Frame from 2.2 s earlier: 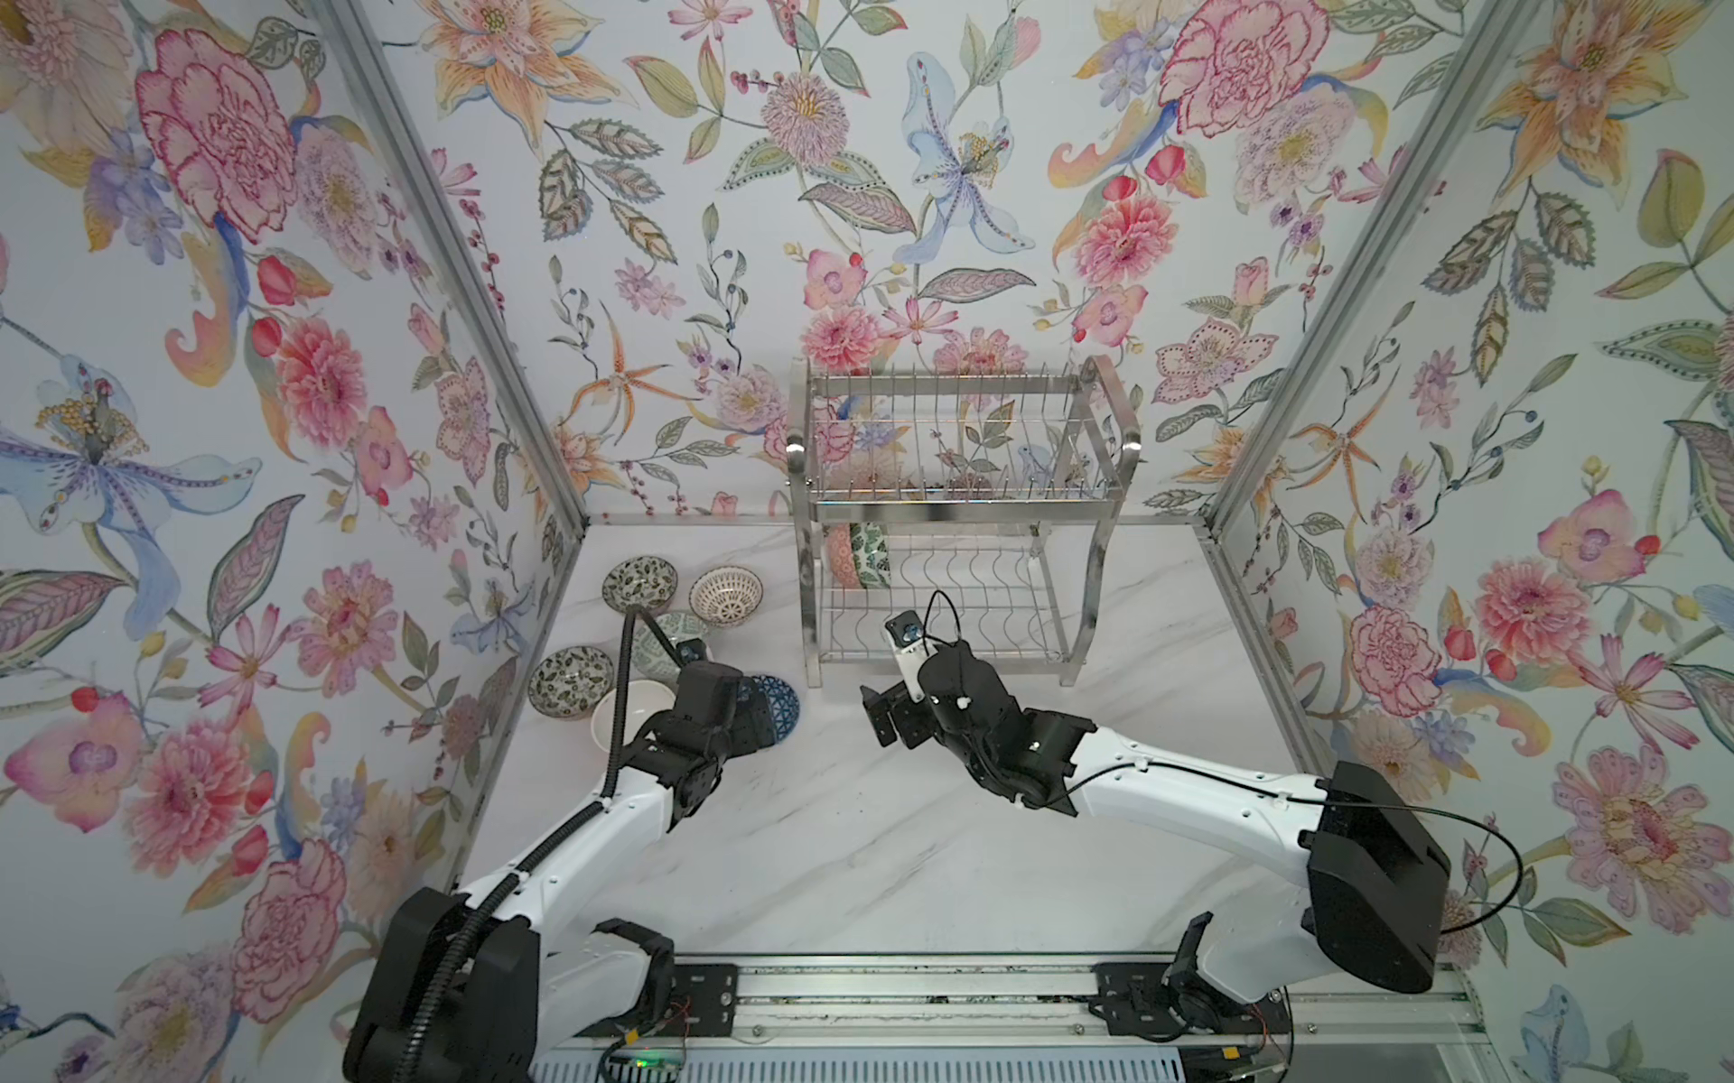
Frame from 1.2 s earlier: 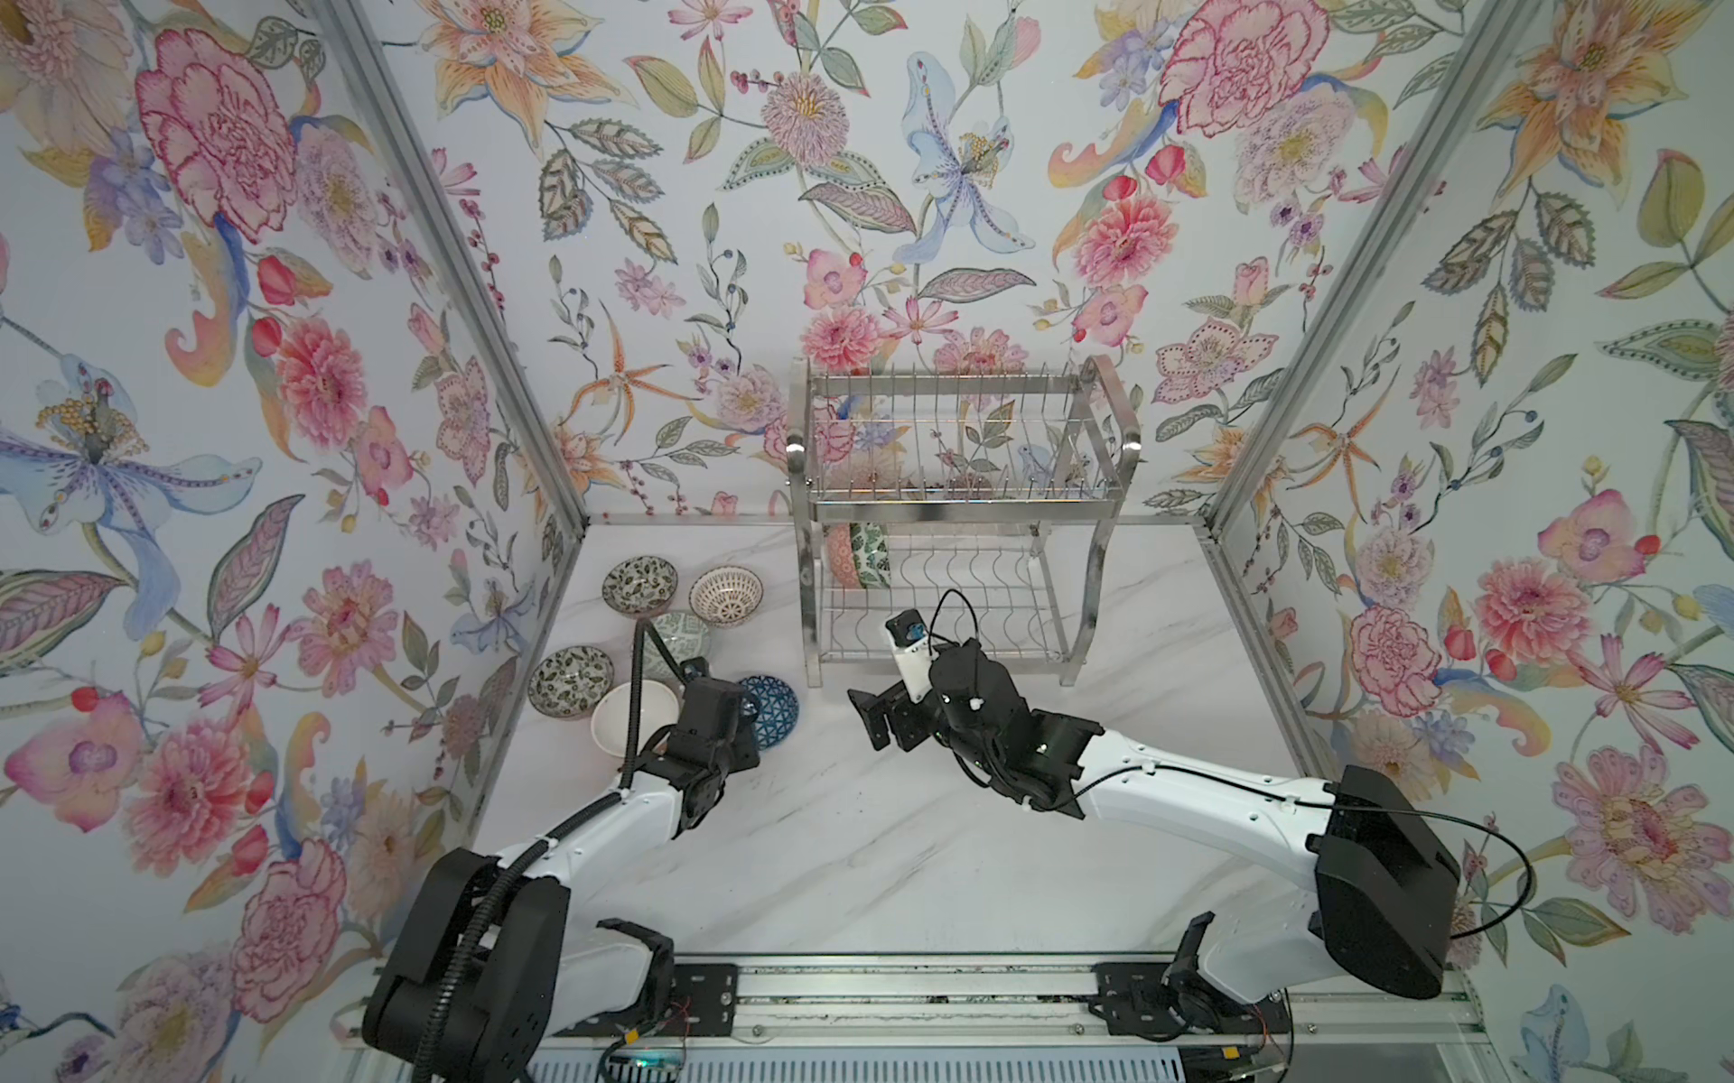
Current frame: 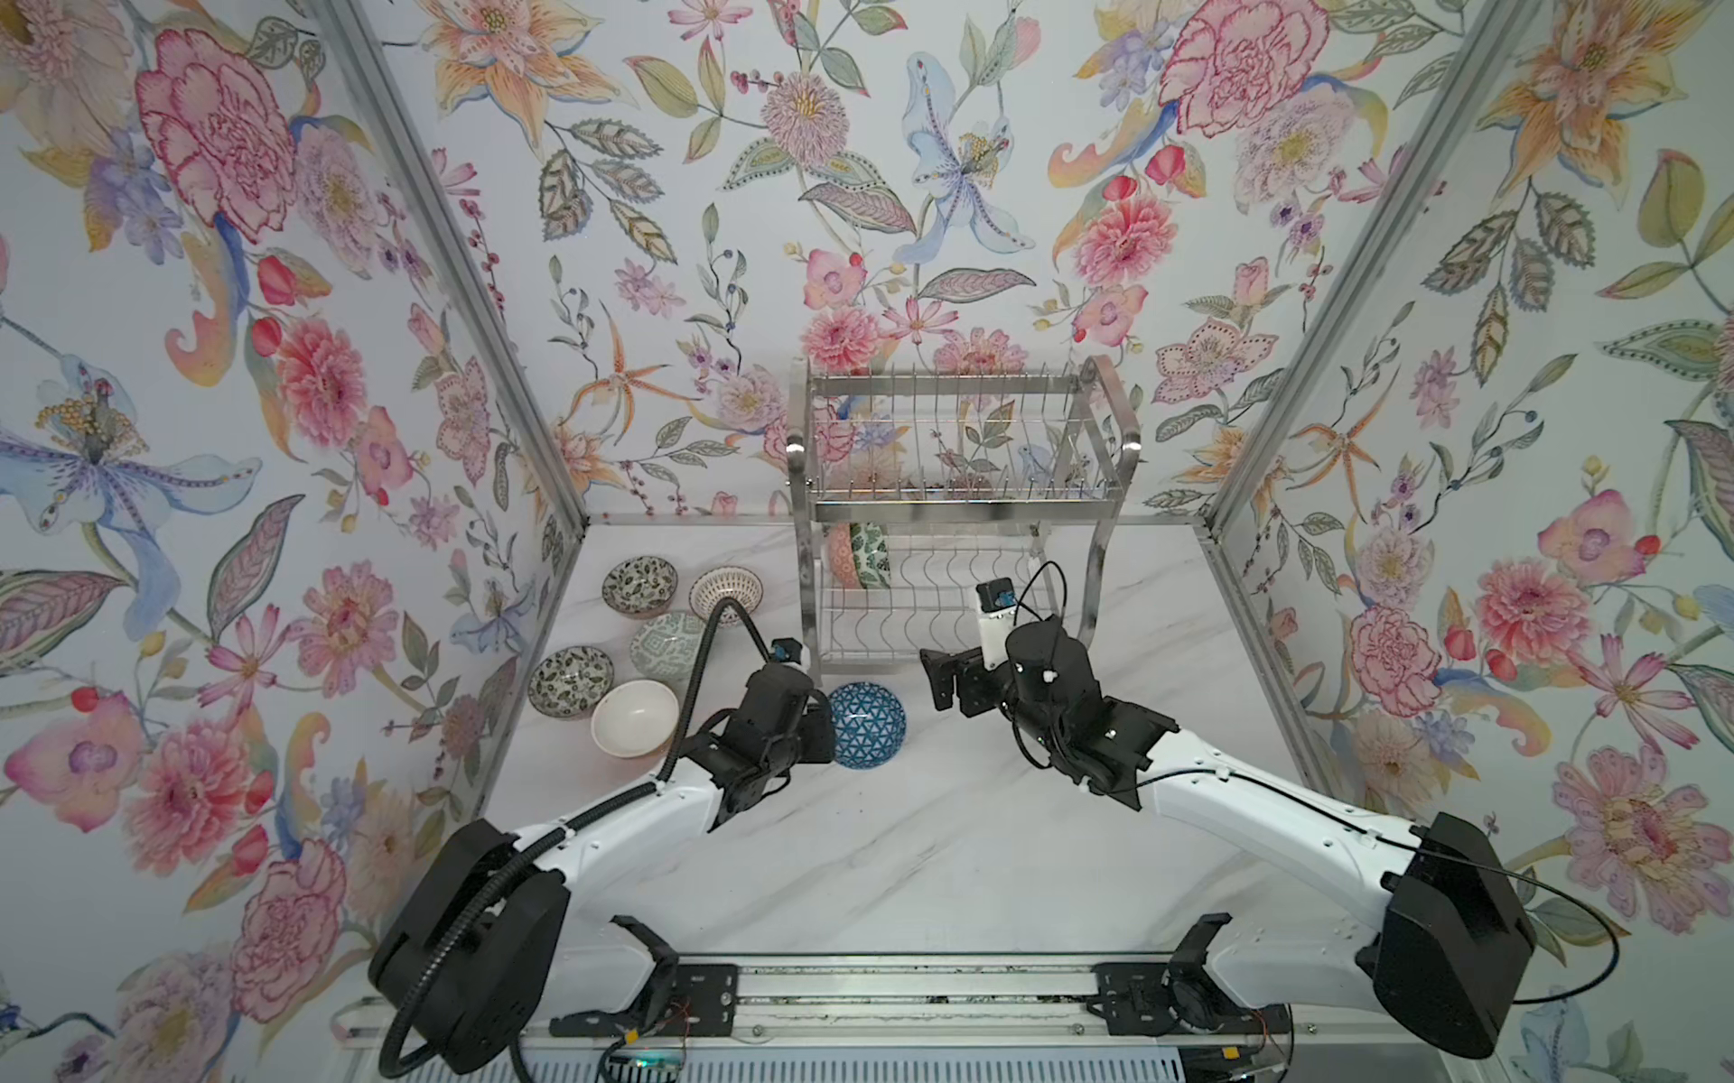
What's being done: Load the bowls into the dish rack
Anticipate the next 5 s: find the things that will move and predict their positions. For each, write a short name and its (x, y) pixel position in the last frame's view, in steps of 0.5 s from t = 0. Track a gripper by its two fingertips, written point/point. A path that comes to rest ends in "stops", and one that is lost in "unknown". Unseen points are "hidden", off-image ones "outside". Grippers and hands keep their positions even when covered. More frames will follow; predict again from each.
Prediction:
blue patterned bowl: (862, 723) (943, 731) (951, 727) (954, 726) (954, 726) (954, 726) hidden hidden hidden hidden (949, 627)
left gripper: (818, 728)/(832, 728) (902, 728)/(916, 731) (912, 723)/(927, 727) (905, 698)/(930, 710) (867, 680)/(906, 689) (799, 677)/(843, 680) (788, 715)/(840, 688) (772, 699)/(826, 674) (760, 652)/(825, 646) stops
right gripper: (921, 653)/(940, 709) (1000, 631)/(1011, 688) (992, 641)/(1007, 695) (984, 648)/(1002, 702) (955, 685)/(971, 736) (910, 736)/(929, 780) (894, 728)/(910, 772) (902, 723)/(913, 772) (899, 710)/(913, 751) (910, 674)/(924, 702) (920, 637)/(933, 655)

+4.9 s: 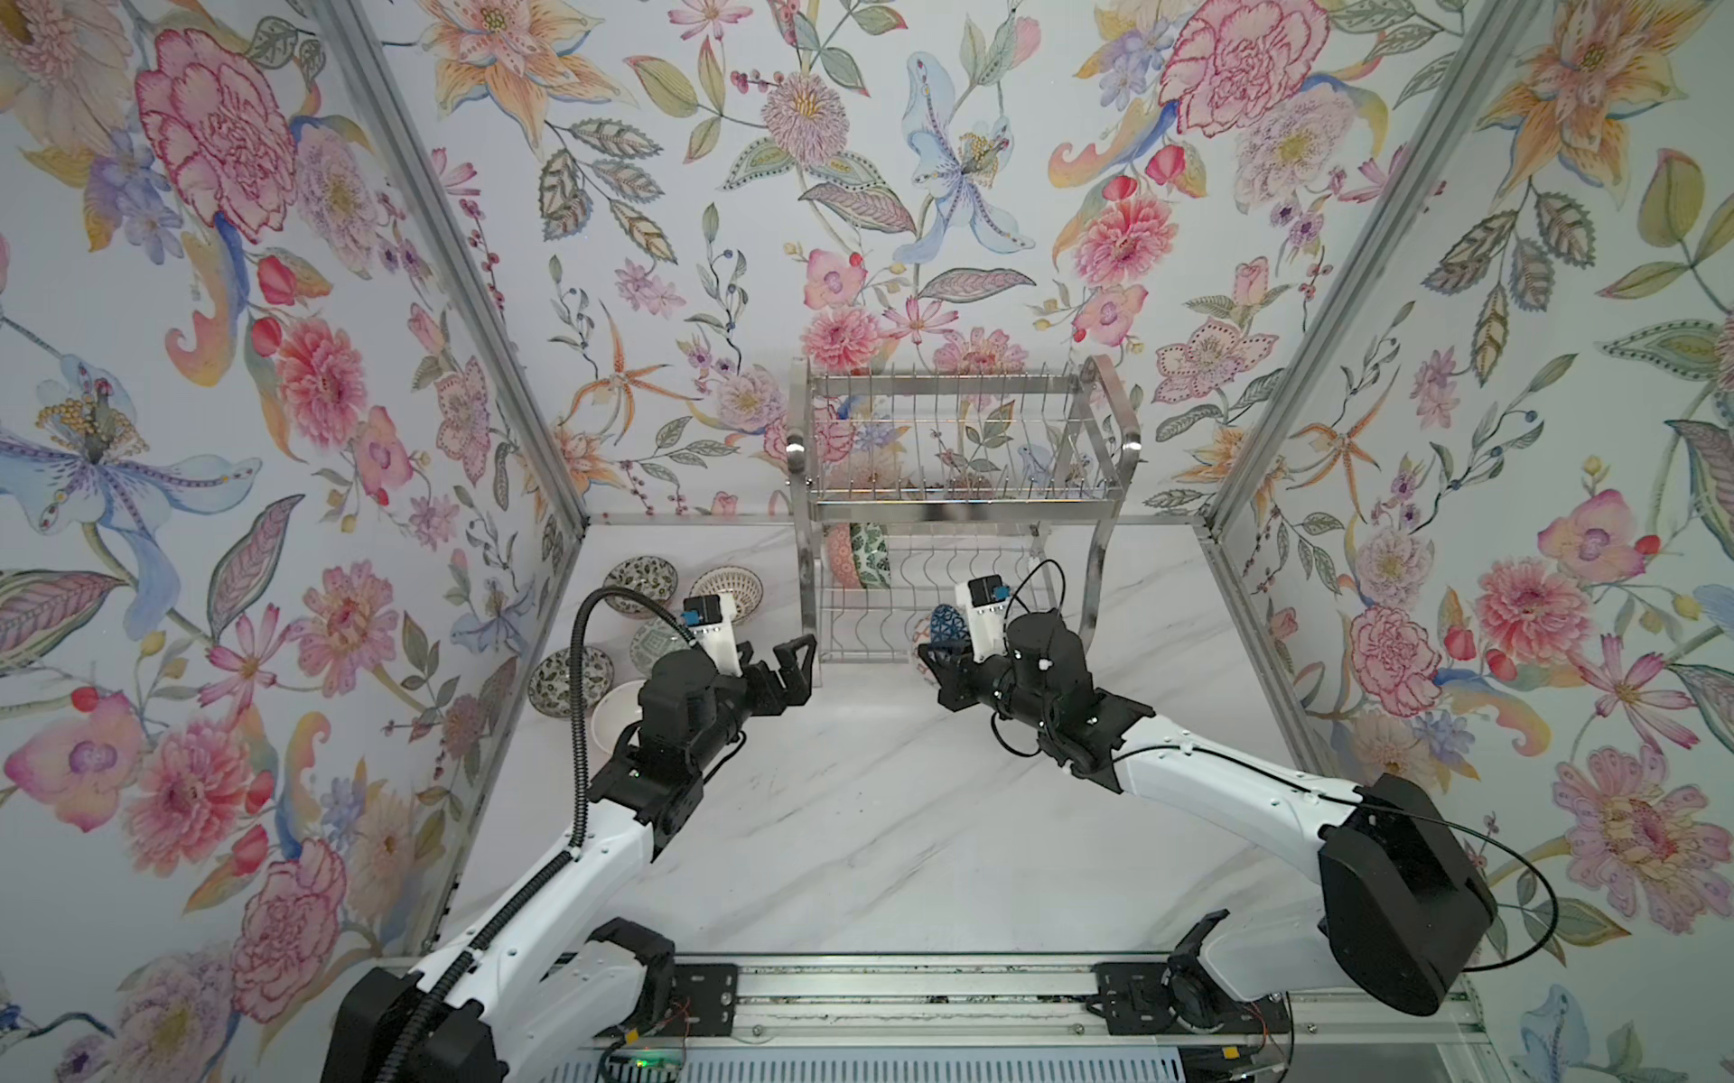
blue patterned bowl: (948, 636) (941, 603) (930, 571) (913, 563) (900, 556) stops
left gripper: (750, 647)/(810, 639) (768, 640)/(828, 629) (787, 631)/(844, 618) (816, 629)/(869, 622) (832, 626)/(883, 625) stops
right gripper: (918, 647)/(932, 666) (915, 609)/(927, 625) (908, 571)/(919, 585) (901, 551)/(910, 565) (896, 541)/(904, 554) stops

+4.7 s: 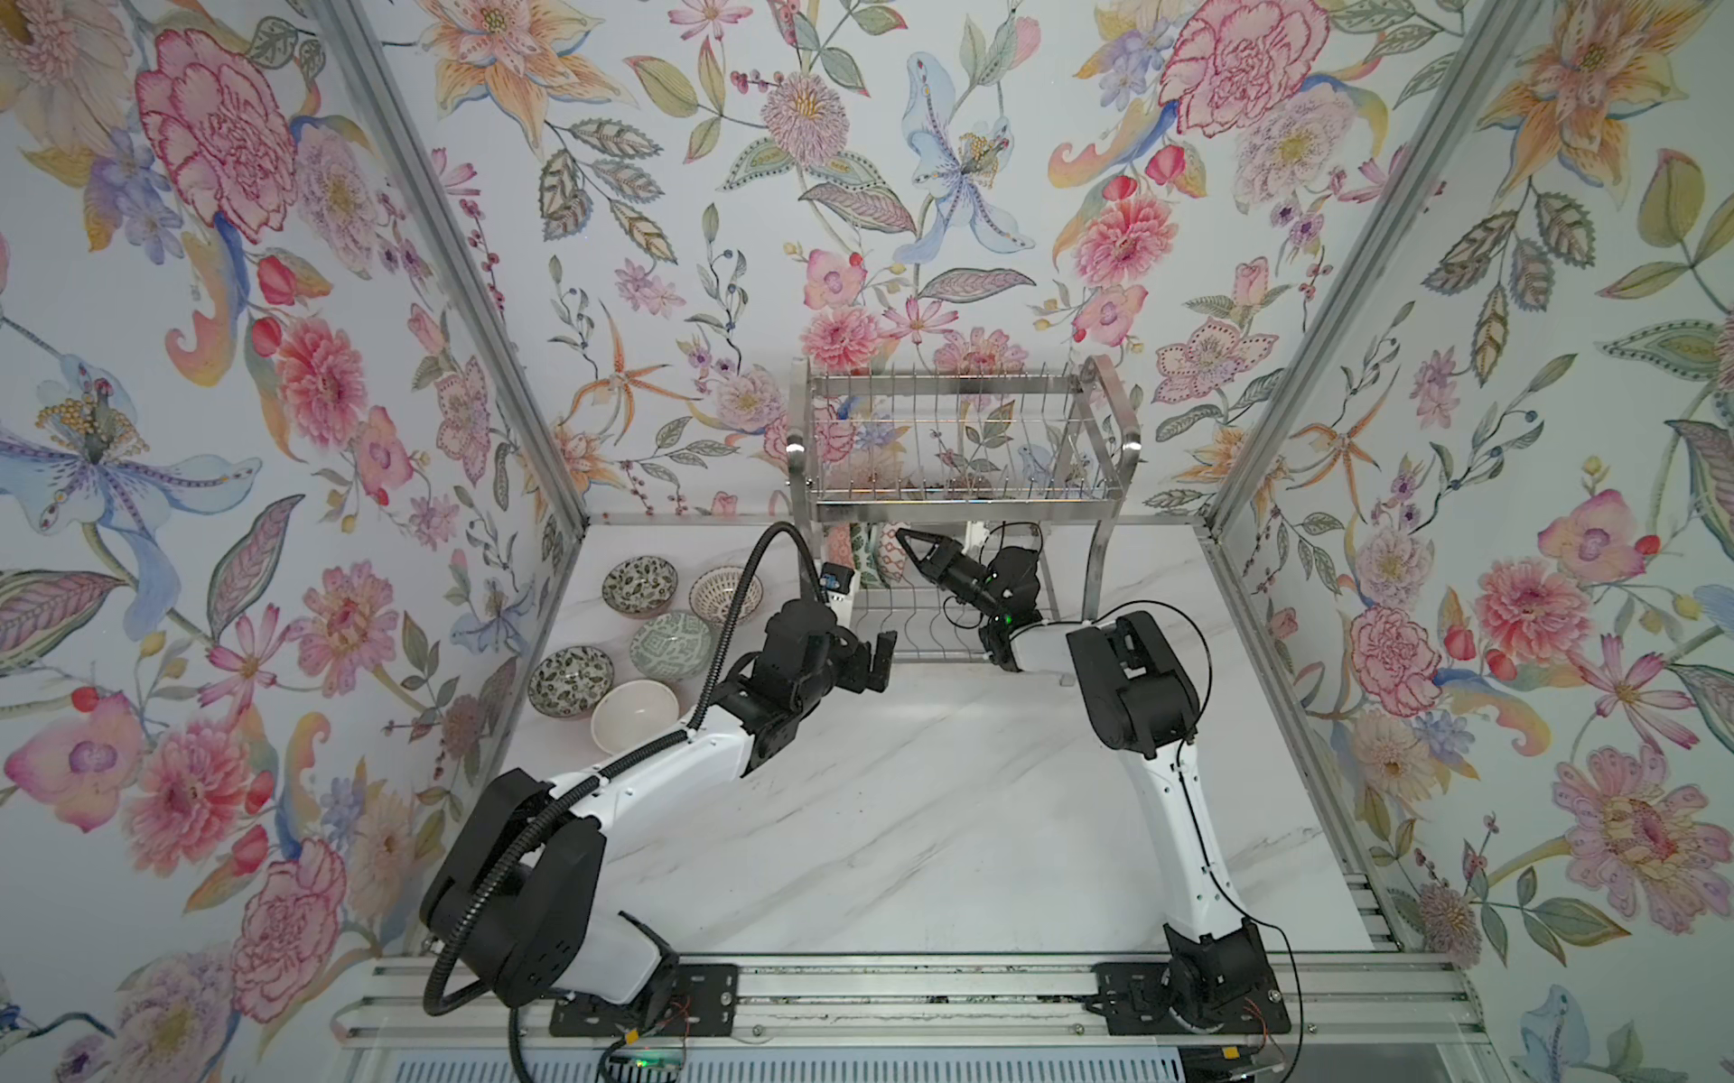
left gripper: (845, 628)/(894, 634) (834, 624)/(881, 628) (818, 619)/(864, 623) (793, 614)/(839, 614) (770, 616)/(816, 616) (709, 665)/(754, 666) (661, 706)/(704, 708) (664, 715)/(702, 715) (667, 712)/(688, 712) (685, 726)/(699, 726) (789, 746)/(802, 748)
right gripper: (894, 531)/(900, 541) (895, 539)/(901, 552) (900, 538)/(909, 562) (901, 542)/(916, 573) (889, 577)/(915, 613) (853, 643)/(887, 685) (822, 700)/(863, 746) (816, 723)/(859, 769) (818, 720)/(862, 769) (824, 720)/(864, 769) (918, 670)/(946, 723)

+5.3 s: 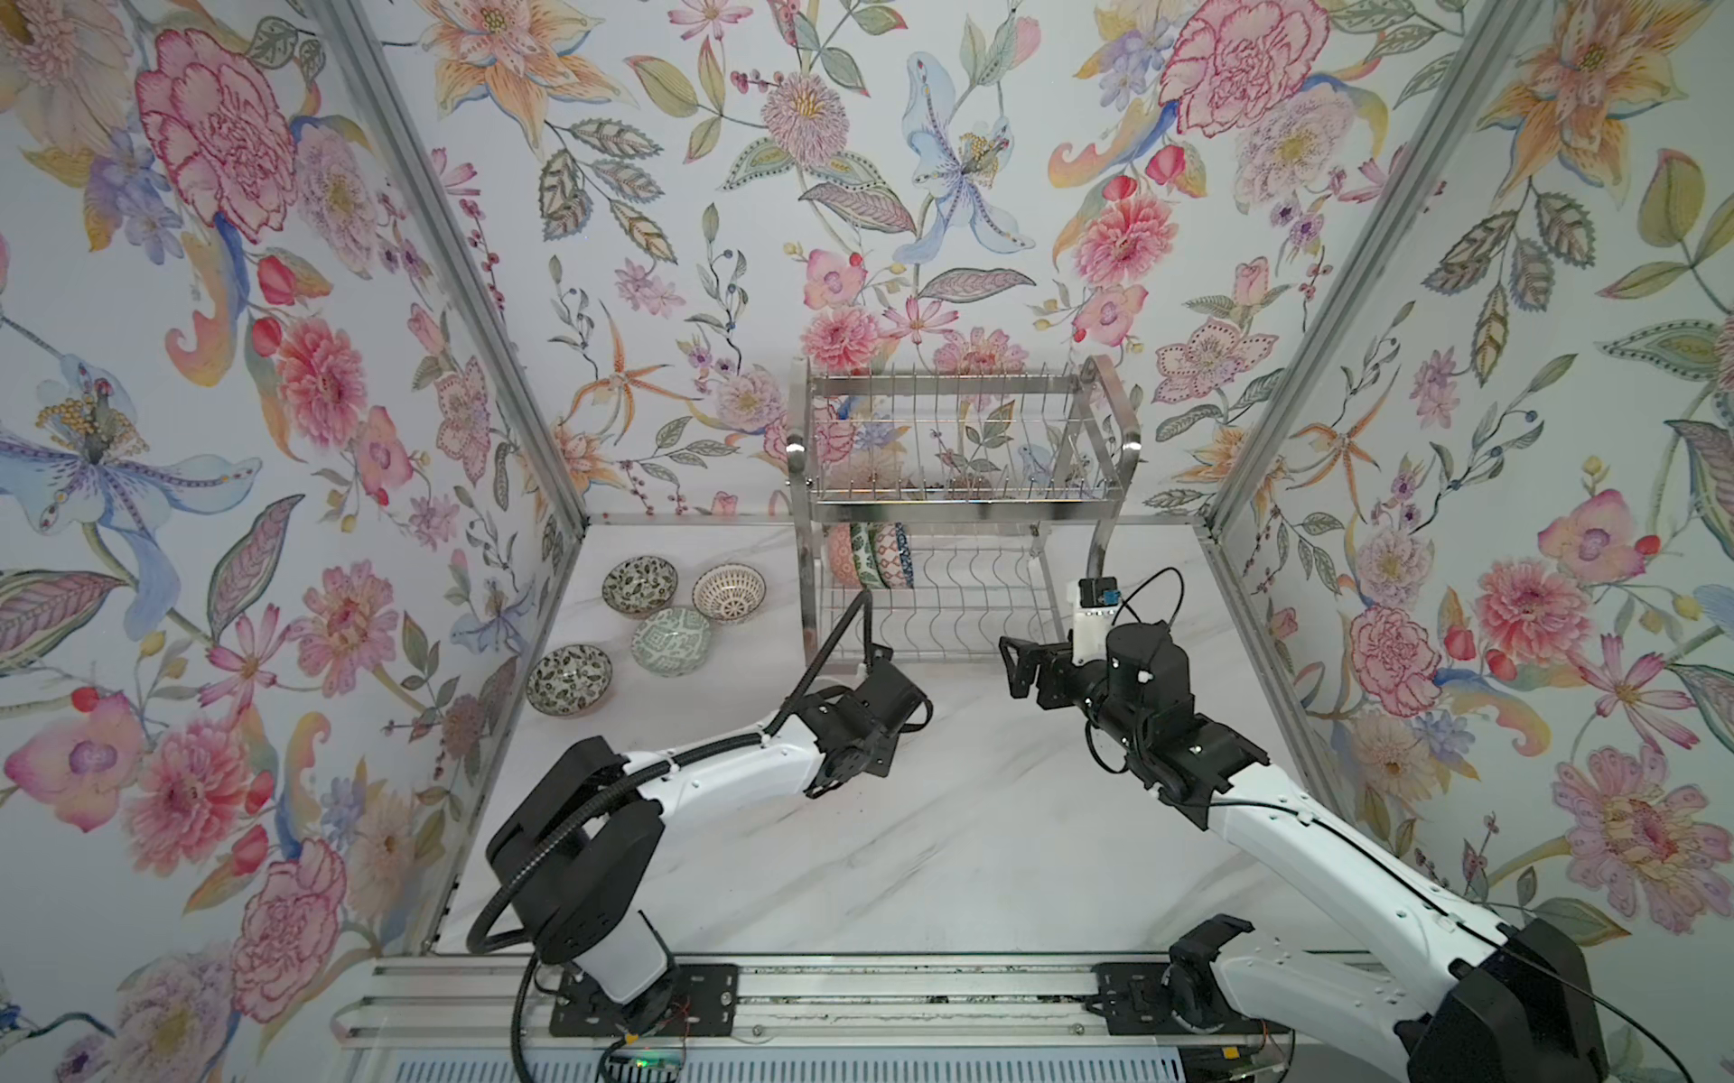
left gripper: (867, 753)/(881, 758) (959, 755)/(970, 761) (963, 757)/(974, 765) (965, 758)/(979, 768) (965, 758)/(985, 771) (928, 727)/(963, 746) (837, 692)/(875, 703) (771, 685)/(811, 690) (772, 696)/(812, 702) (772, 699)/(813, 704) (785, 697)/(827, 701)
right gripper: (1000, 639)/(1016, 696) (1059, 639)/(1067, 693) (1061, 641)/(1067, 695) (1063, 641)/(1069, 695) (1065, 639)/(1072, 693) (1062, 640)/(1070, 694) (989, 678)/(1001, 730) (893, 722)/(909, 771) (881, 728)/(899, 779) (878, 733)/(897, 780) (899, 701)/(916, 739)

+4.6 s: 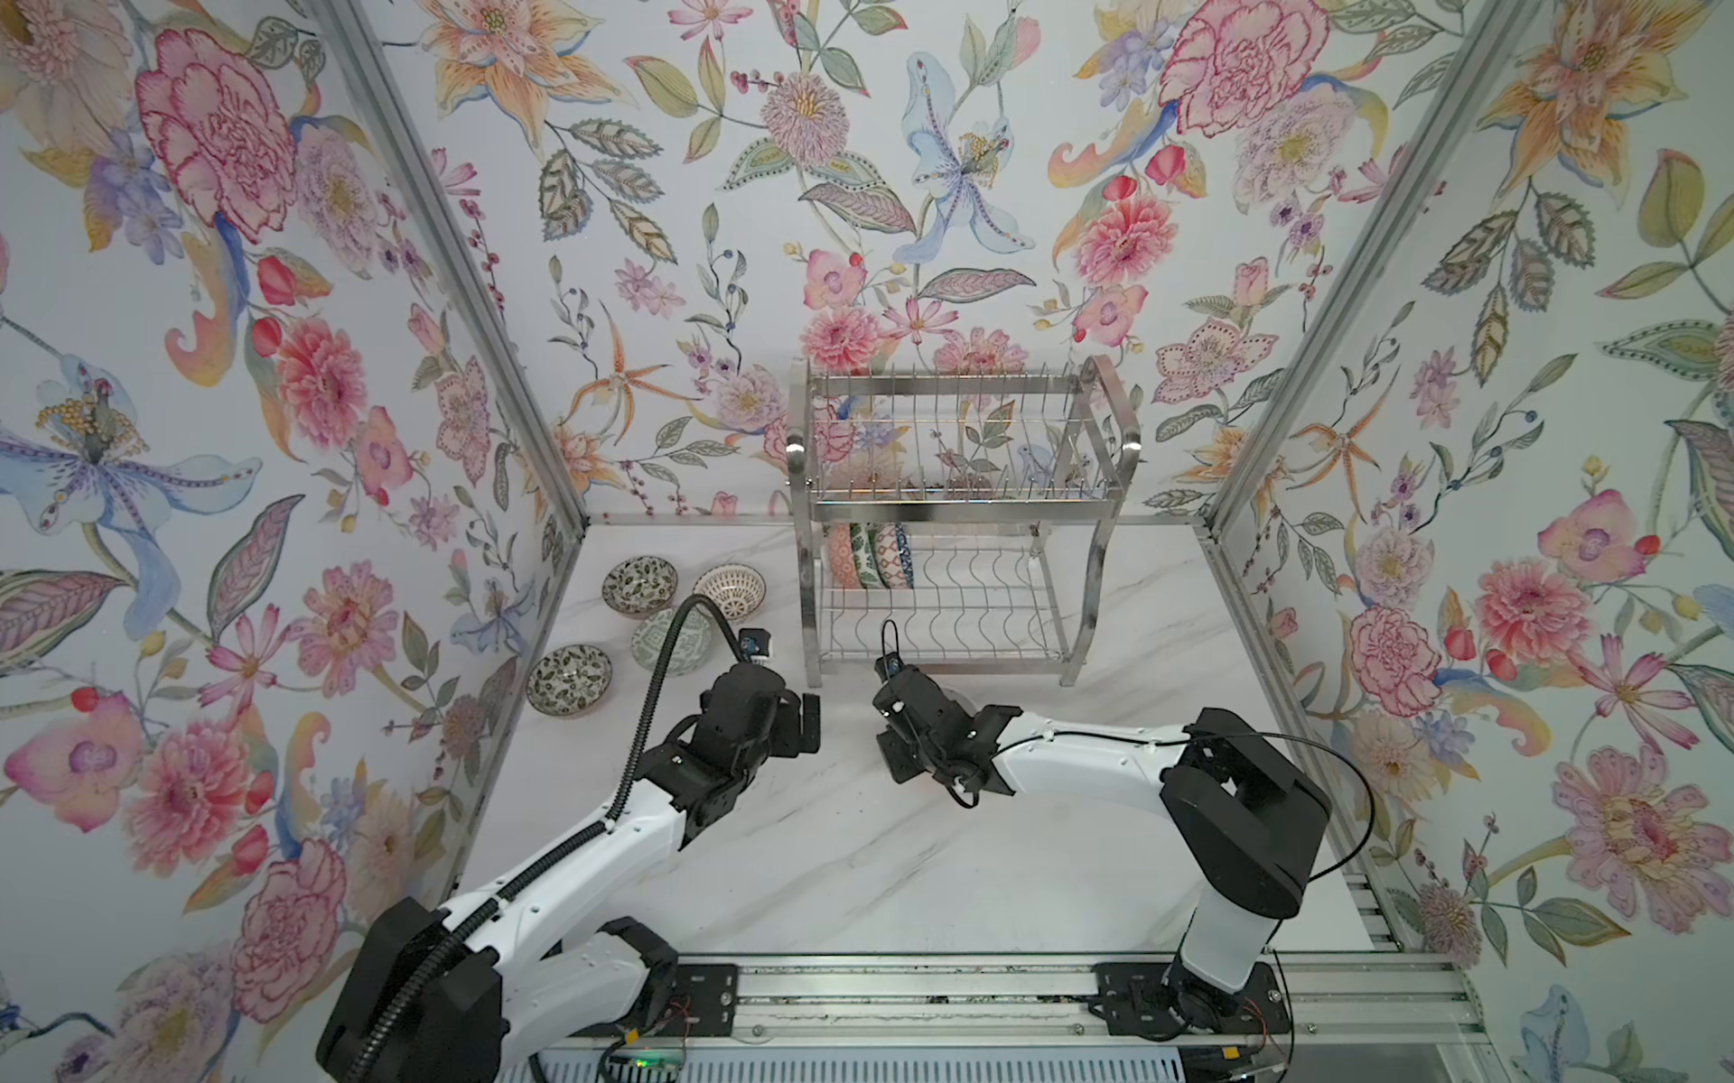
orange bowl with white inside: hidden hidden hidden (954, 619) (943, 602) (931, 575) (921, 560) stops
left gripper: (772, 699)/(813, 704) (788, 696)/(831, 700) (804, 694)/(848, 696) (834, 691)/(880, 698) (862, 666)/(906, 676) (878, 641)/(919, 654) stops
right gripper: (878, 734)/(897, 780) (904, 693)/(921, 729) (930, 653)/(945, 678) (948, 617)/(961, 635) (939, 595)/(951, 611) (931, 566)/(940, 580) (923, 547)/(931, 561) (915, 538)/(923, 551) stops

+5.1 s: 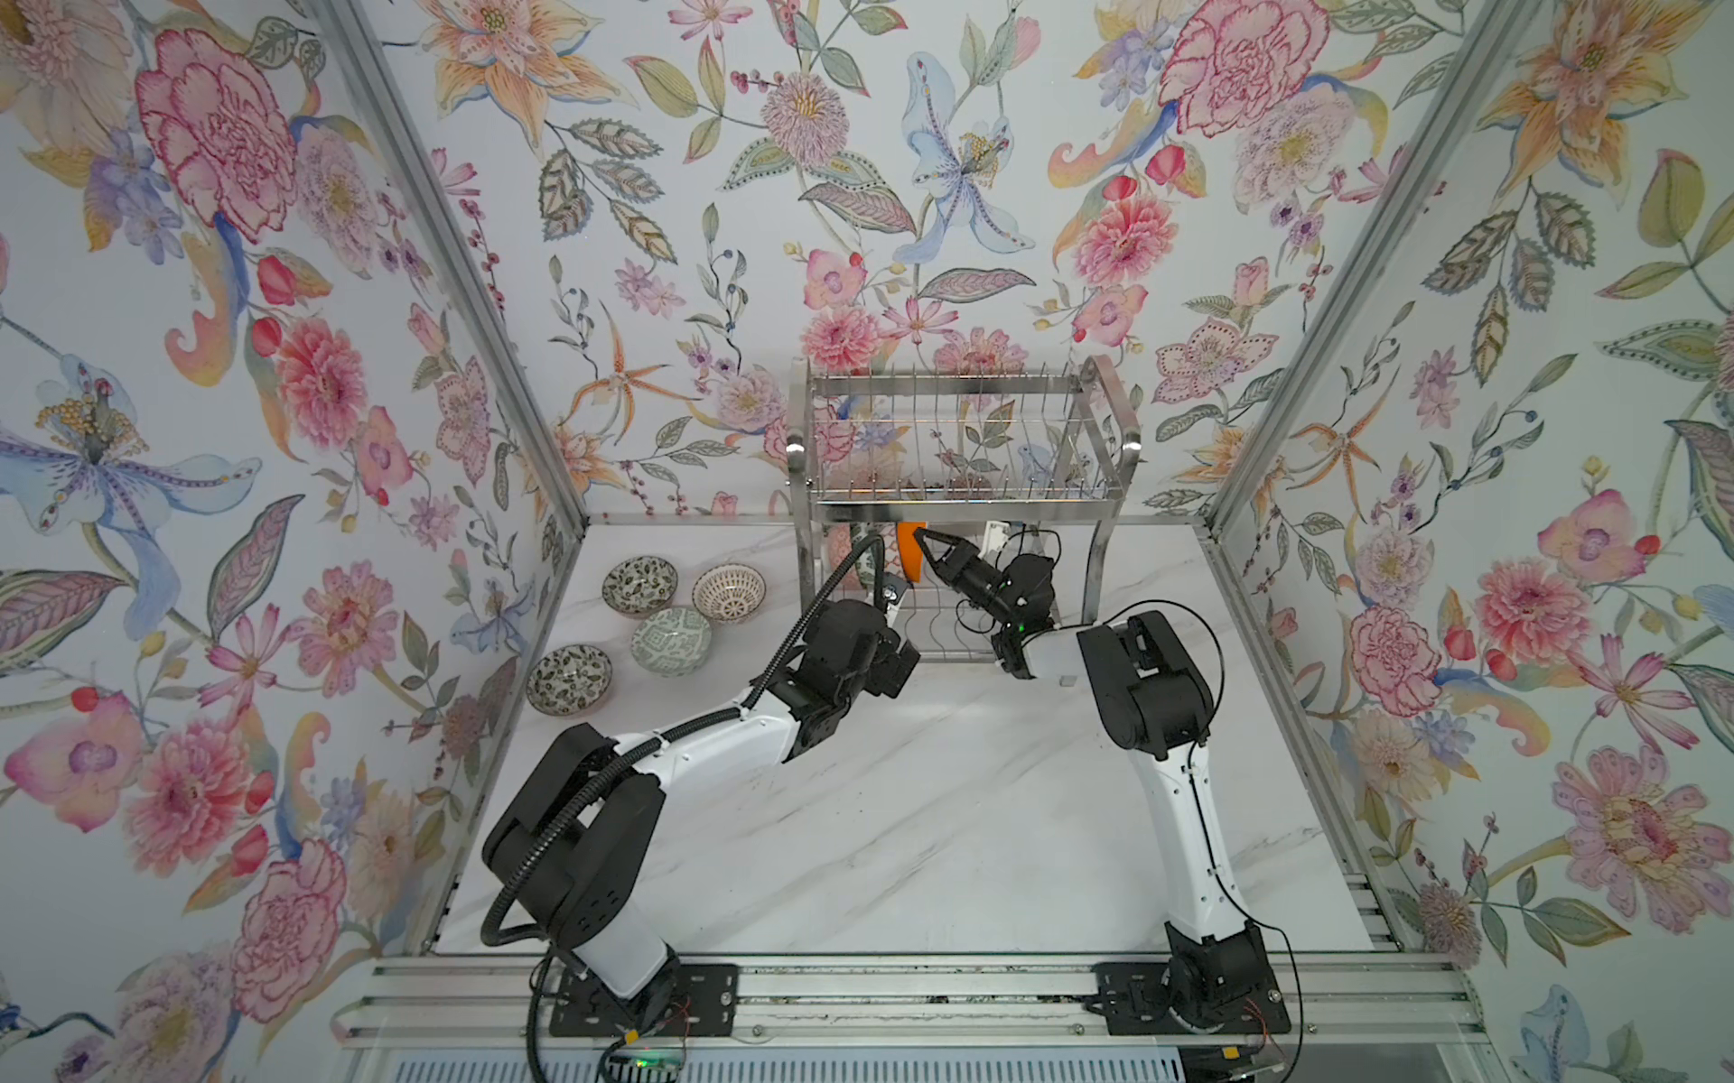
left gripper: (878, 634)/(916, 647) (878, 634)/(916, 647) (878, 634)/(916, 647) (865, 635)/(904, 646) (843, 640)/(884, 648) (806, 657)/(850, 662) (756, 662)/(803, 664) (666, 659)/(712, 659) (636, 664)/(681, 664) (610, 669)/(653, 669) (602, 671)/(645, 671)
right gripper: (916, 531)/(924, 544) (916, 533)/(924, 550) (916, 546)/(930, 573) (907, 566)/(923, 601) (896, 596)/(912, 637) (903, 636)/(915, 683) (938, 627)/(945, 676) (921, 637)/(936, 689) (879, 653)/(902, 706) (848, 663)/(875, 717) (851, 658)/(878, 715)

